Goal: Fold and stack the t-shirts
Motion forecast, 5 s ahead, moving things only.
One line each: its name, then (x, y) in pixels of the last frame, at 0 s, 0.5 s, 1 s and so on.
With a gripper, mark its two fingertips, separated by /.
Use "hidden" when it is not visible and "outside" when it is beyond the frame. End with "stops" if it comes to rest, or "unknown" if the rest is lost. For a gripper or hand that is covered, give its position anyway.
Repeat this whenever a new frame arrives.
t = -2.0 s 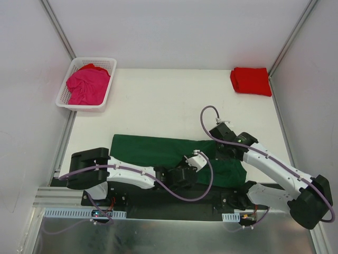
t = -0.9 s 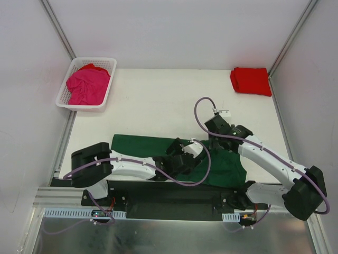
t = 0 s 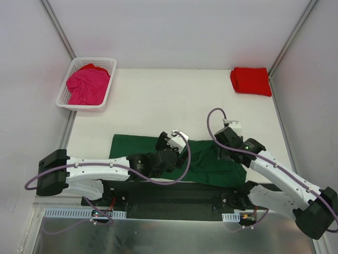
left gripper: (163, 133)/(186, 156) (177, 144)/(200, 166) (185, 150)/(204, 170) (188, 155)/(200, 167) (189, 153)/(202, 168) (191, 155)/(201, 166) (188, 152)/(199, 165) (186, 150)/(196, 163) (184, 149)/(194, 161) (179, 148)/(192, 162) (172, 141)/(195, 162)
right gripper: (219, 159)/(234, 160) (218, 160)/(233, 161) (217, 161)/(231, 162) stops

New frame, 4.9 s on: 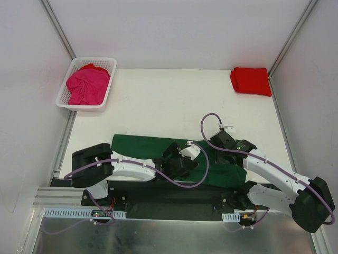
left gripper: (174, 143)/(197, 164) (160, 133)/(185, 155) (172, 148)/(189, 158) (184, 164)/(193, 162) (190, 169)/(200, 165) (189, 168)/(199, 164) (185, 167)/(195, 164) (183, 162)/(193, 158) (171, 153)/(181, 148) (149, 148)/(158, 142) (143, 149)/(151, 142)
right gripper: (216, 163)/(229, 164) (217, 162)/(230, 164) (217, 162)/(228, 163) (217, 161)/(226, 161) (219, 154)/(225, 155) (216, 152)/(222, 154) (216, 153)/(223, 154) (218, 146)/(224, 150) (216, 147)/(223, 150) (208, 162)/(216, 162) (199, 161)/(208, 160)

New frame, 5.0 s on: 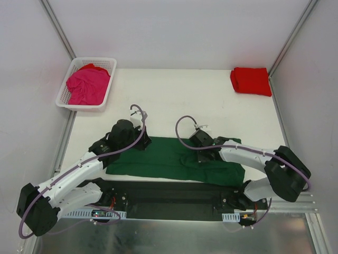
dark green t-shirt: (178, 159) (172, 150) (170, 142) (166, 137) (163, 133) (161, 133) (160, 132) (160, 132) (160, 132) (160, 132) (158, 129)
left gripper: (143, 149)/(151, 142) (135, 147)/(142, 138) (131, 149)/(136, 139) (129, 148)/(134, 138) (129, 147)/(132, 137) (129, 146)/(133, 135) (148, 136)/(152, 130) (167, 121)/(171, 116) (177, 115)/(183, 111) (178, 116)/(182, 114) (174, 111)/(178, 109)
right gripper: (199, 162)/(208, 160) (190, 149)/(199, 147) (191, 135)/(200, 133) (186, 124)/(194, 122) (184, 116)/(192, 113) (186, 111)/(196, 109) (214, 104)/(223, 106) (225, 130)/(233, 132) (231, 146)/(240, 148) (233, 150)/(242, 153) (234, 152)/(243, 155)

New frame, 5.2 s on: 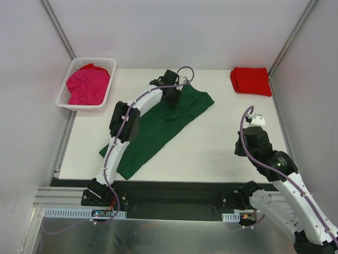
dark green t-shirt: (156, 128) (148, 125) (147, 124) (147, 124) (147, 124) (147, 124) (155, 125) (162, 125) (169, 128) (173, 130) (173, 130)
left gripper: (172, 108)/(176, 106) (159, 100)/(164, 98) (148, 92)/(155, 92) (126, 120)/(135, 120) (117, 148)/(127, 145) (122, 143)/(131, 140) (133, 142)/(142, 140) (144, 141)/(153, 140) (155, 144)/(164, 143) (156, 138)/(165, 137) (150, 117)/(159, 115)
right gripper: (235, 153)/(243, 156) (235, 154)/(243, 157) (234, 155)/(243, 158) (233, 156)/(242, 159) (230, 150)/(236, 159) (231, 151)/(236, 161) (231, 151)/(237, 161) (232, 151)/(237, 162) (232, 152)/(237, 162) (228, 150)/(233, 160) (213, 142)/(220, 149)

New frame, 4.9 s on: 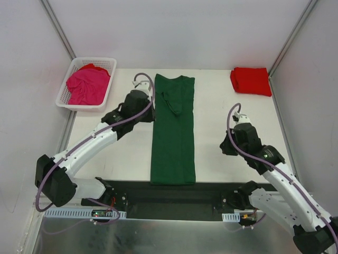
left gripper: (146, 122)/(155, 120) (160, 106)/(169, 102) (163, 103)/(169, 100) (165, 101)/(170, 98) (166, 101)/(170, 99) (164, 102)/(168, 100) (163, 103)/(167, 101) (158, 103)/(164, 101) (144, 102)/(153, 99) (142, 145)/(152, 142) (139, 164)/(148, 161)
right gripper: (220, 147)/(226, 155) (195, 130)/(203, 133) (185, 122)/(192, 125) (175, 114)/(181, 116) (170, 112)/(175, 115) (171, 115)/(176, 117) (174, 121)/(180, 123) (182, 130)/(188, 132) (194, 142)/(201, 145) (196, 161)/(203, 164) (195, 172)/(201, 175)

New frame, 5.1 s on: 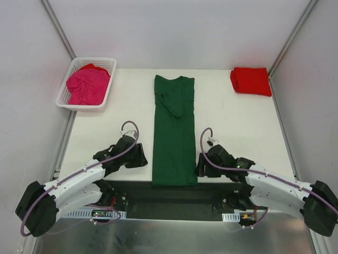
dark green t-shirt: (175, 131) (175, 131) (175, 131) (175, 131) (175, 131) (175, 131) (174, 129) (174, 125) (174, 118) (174, 114) (175, 111)
left gripper: (138, 167)/(147, 163) (145, 174)/(153, 170) (151, 181)/(156, 178) (151, 183)/(156, 181) (151, 183)/(154, 180) (154, 179)/(156, 177) (158, 174)/(160, 172) (159, 164)/(162, 161) (153, 147)/(156, 145) (155, 130)/(157, 128) (155, 115)/(157, 113)
right gripper: (195, 173)/(201, 177) (192, 178)/(198, 182) (187, 181)/(193, 184) (186, 181)/(190, 185) (189, 182)/(192, 184) (190, 181)/(193, 183) (189, 179)/(192, 181) (190, 170)/(192, 173) (191, 155)/(194, 157) (187, 134)/(191, 135) (191, 119)/(194, 120)

